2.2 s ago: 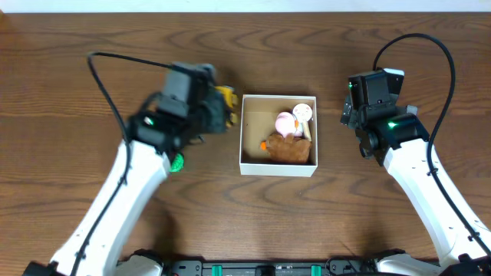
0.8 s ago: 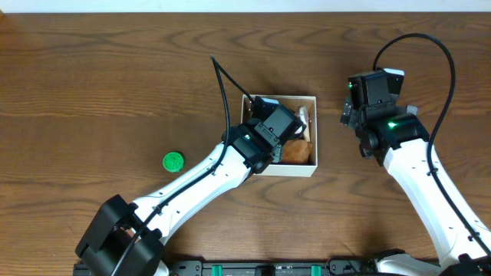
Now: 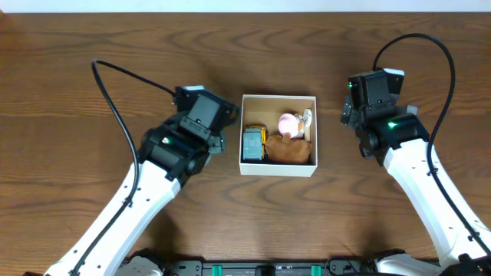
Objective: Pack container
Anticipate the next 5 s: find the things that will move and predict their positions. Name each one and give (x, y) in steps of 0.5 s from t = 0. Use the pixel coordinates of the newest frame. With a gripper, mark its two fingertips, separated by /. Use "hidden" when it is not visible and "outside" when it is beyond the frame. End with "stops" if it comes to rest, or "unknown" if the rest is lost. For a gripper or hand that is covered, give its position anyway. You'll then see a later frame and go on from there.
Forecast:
green round plastic toy: hidden hidden hidden hidden hidden hidden hidden hidden (199, 141) (241, 123) hidden
robot's left gripper: (178, 130)/(212, 129) (154, 156)/(189, 147) (157, 168)/(191, 156) (163, 167)/(196, 155) (160, 166)/(193, 155) (162, 166)/(193, 155) (167, 165)/(187, 159) (166, 158)/(184, 151) (194, 144)/(211, 141) (237, 124)/(255, 126) (257, 116)/(275, 119)

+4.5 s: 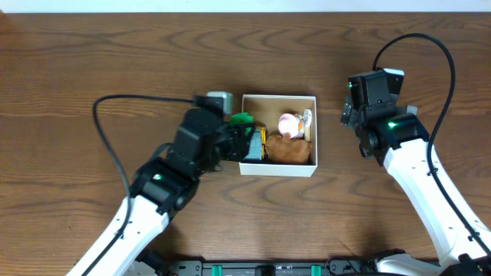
green round plastic toy: (241, 123) hidden hidden hidden (285, 116) stops
robot's left gripper: (237, 124)/(255, 126) (257, 116)/(275, 119) (255, 115)/(272, 119) (255, 118)/(274, 123) (248, 112)/(273, 118) (143, 123)/(184, 116) (122, 128)/(166, 115) (121, 128)/(165, 115) (121, 128)/(165, 115) (82, 150)/(132, 131) (48, 223)/(93, 200)

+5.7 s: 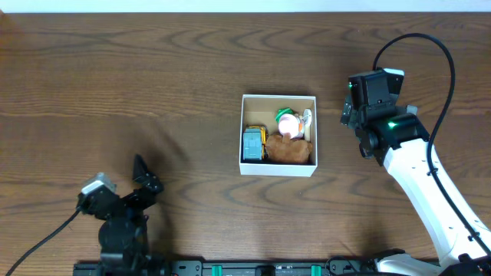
robot's left gripper: (102, 174)/(138, 156) (110, 167)/(144, 151) (106, 168)/(140, 150) stops
robot's right gripper: (360, 104)/(402, 114) (360, 104)/(402, 114) (360, 104)/(402, 114) (360, 104)/(402, 114) (366, 99)/(409, 111) (433, 120)/(483, 145) (431, 187)/(477, 209) (376, 151)/(415, 158) (366, 152)/(403, 158) stops

